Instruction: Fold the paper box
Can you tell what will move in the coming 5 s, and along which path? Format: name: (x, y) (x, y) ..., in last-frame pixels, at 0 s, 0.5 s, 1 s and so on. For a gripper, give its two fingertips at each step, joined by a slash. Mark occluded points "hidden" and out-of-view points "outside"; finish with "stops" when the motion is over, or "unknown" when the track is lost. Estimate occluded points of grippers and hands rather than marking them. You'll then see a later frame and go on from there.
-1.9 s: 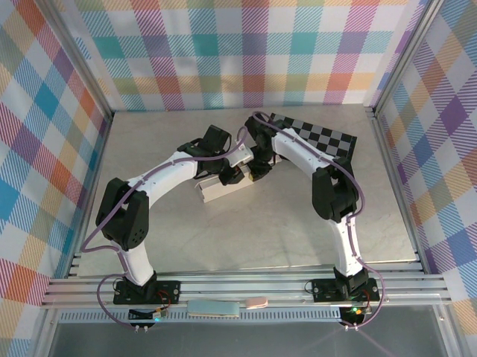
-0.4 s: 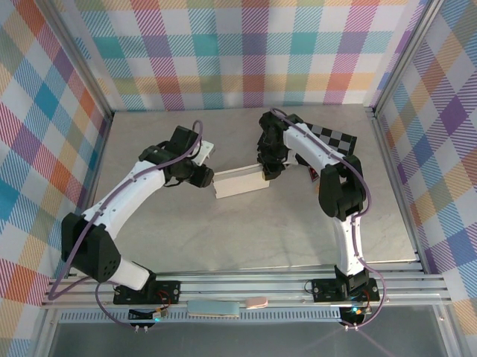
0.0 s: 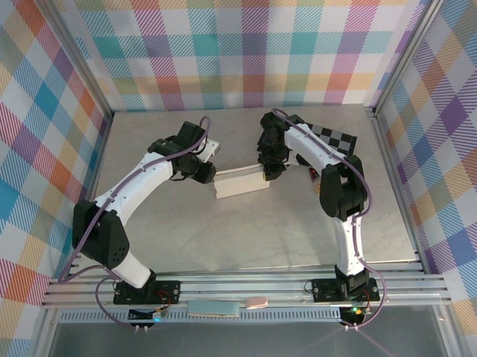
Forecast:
white cardboard box: (241, 181) (241, 181) (242, 181) (242, 181) (242, 181) (242, 181) (243, 181) (243, 181) (244, 180) (246, 178) (248, 175)
robot's left gripper: (205, 173)/(211, 176) (209, 174)/(213, 176) (211, 176)/(214, 177) (213, 176)/(213, 177) (214, 176)/(214, 176) (215, 177)/(215, 177) (215, 178)/(216, 178) (216, 178)/(216, 178) (216, 178)/(216, 178) (218, 175)/(218, 175) (219, 169)/(219, 169)
robot's right gripper: (263, 173)/(266, 179) (263, 173)/(266, 179) (263, 173)/(266, 179) (264, 173)/(266, 178) (264, 173)/(266, 178) (264, 173)/(266, 179) (264, 173)/(267, 178) (265, 172)/(267, 178) (265, 172)/(267, 178) (263, 163)/(269, 175) (268, 150)/(278, 167)

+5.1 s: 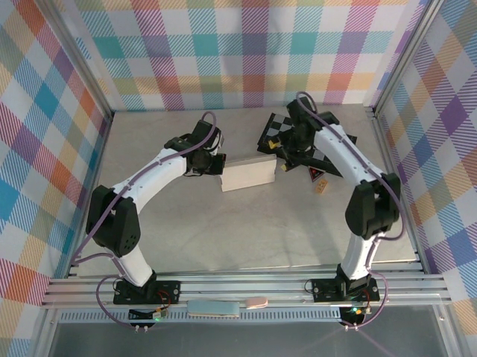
white cardboard box: (248, 174) (248, 174) (248, 175) (248, 175) (247, 174) (247, 174) (247, 177) (247, 182) (247, 186) (253, 193) (255, 195)
robot's left gripper: (219, 169)/(219, 169) (219, 169)/(219, 169) (219, 169)/(219, 169) (207, 178)/(216, 174) (213, 168)/(218, 161) (215, 175)/(219, 169) (219, 174)/(220, 172) (220, 174)/(221, 173) (223, 182)/(224, 181) (216, 202)/(223, 196) (170, 169)/(192, 155)
robot's right gripper: (274, 149)/(283, 165) (275, 152)/(280, 165) (274, 158)/(276, 162) (274, 160)/(275, 163) (274, 161)/(275, 163) (274, 161)/(275, 163) (274, 159)/(276, 166) (254, 157)/(261, 176) (256, 173)/(263, 191) (266, 190)/(281, 211) (322, 160)/(350, 174)

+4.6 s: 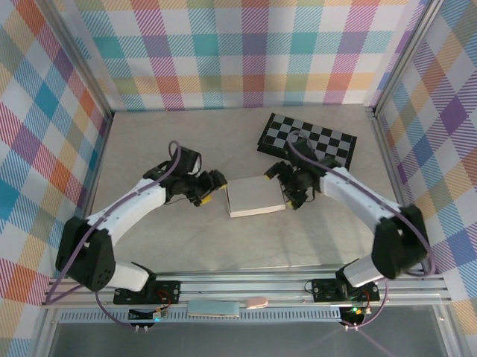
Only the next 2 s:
robot's left gripper: (210, 196)/(224, 185) (156, 170)/(180, 156) (134, 190)/(162, 182) (143, 187)/(169, 183) (146, 184)/(171, 180)
robot's right gripper: (270, 179)/(287, 200) (328, 169)/(358, 180) (326, 200)/(354, 204) (320, 184)/(346, 187) (319, 172)/(344, 174)

